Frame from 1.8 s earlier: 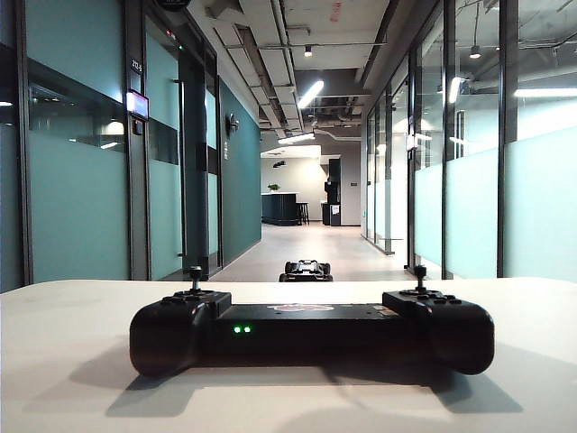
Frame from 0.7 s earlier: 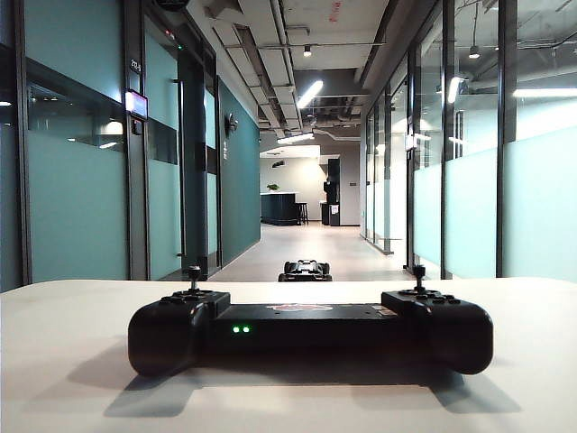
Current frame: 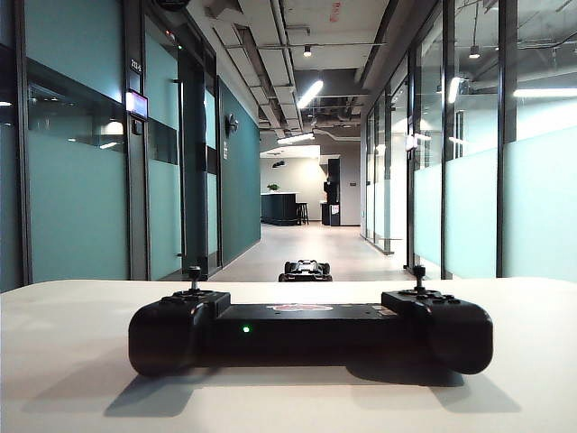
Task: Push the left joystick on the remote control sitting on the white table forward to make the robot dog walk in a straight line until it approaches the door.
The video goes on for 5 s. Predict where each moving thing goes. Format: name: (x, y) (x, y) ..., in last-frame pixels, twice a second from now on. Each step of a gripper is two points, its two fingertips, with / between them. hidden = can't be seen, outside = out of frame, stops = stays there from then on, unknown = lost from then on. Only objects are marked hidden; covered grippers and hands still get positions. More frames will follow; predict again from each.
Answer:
black remote control: (311, 332) (311, 332) (311, 332) (311, 332) (311, 332) (311, 332) (312, 328) (322, 326) (347, 329) (355, 328) (355, 328)
robot's left gripper: outside outside (157, 30)/(157, 30) (160, 35)/(160, 35) (161, 34)/(161, 34) (163, 31)/(163, 31) (165, 28)/(166, 28) (168, 45)/(168, 45) (193, 173)/(193, 173) (225, 256)/(225, 256) (242, 275)/(242, 275)
robot's right gripper: outside (480, 37)/(482, 38) (453, 88)/(455, 89) (406, 216)/(487, 236) (410, 302)/(503, 308) (396, 346)/(479, 347) (408, 358)/(465, 357) (423, 358)/(479, 359) (453, 360)/(513, 361) stops

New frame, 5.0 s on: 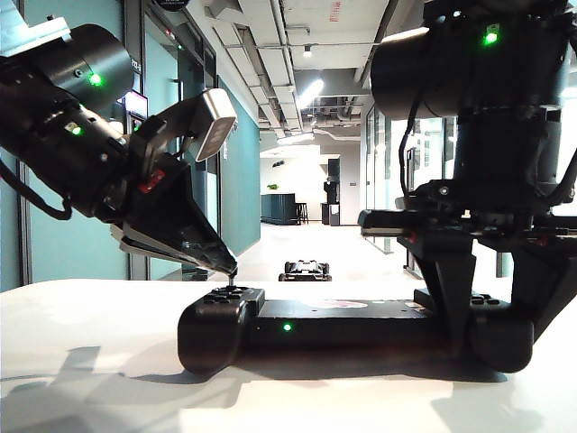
black remote control: (355, 328) (355, 328) (355, 327) (355, 327) (355, 327) (355, 327) (353, 326) (347, 324) stops
robot dog: (306, 272) (306, 272) (306, 269) (310, 263) (315, 255) (318, 249) (320, 245) stops
robot's left gripper: (241, 275)/(241, 275) (249, 290)/(249, 290) (253, 288)/(253, 288) (253, 288)/(253, 288) (253, 288)/(253, 288) (253, 288)/(253, 288) (255, 244)/(255, 244) (171, 50)/(171, 50) outside outside (24, 64)/(24, 64)
robot's right gripper: (453, 359)/(512, 360) (453, 359)/(512, 360) (451, 358)/(509, 359) (451, 358)/(509, 359) (451, 358)/(509, 359) (451, 358)/(509, 359) (451, 358)/(510, 359) (439, 354)/(497, 355) (424, 300)/(504, 296) (483, 155)/(485, 155) (483, 108)/(485, 108)

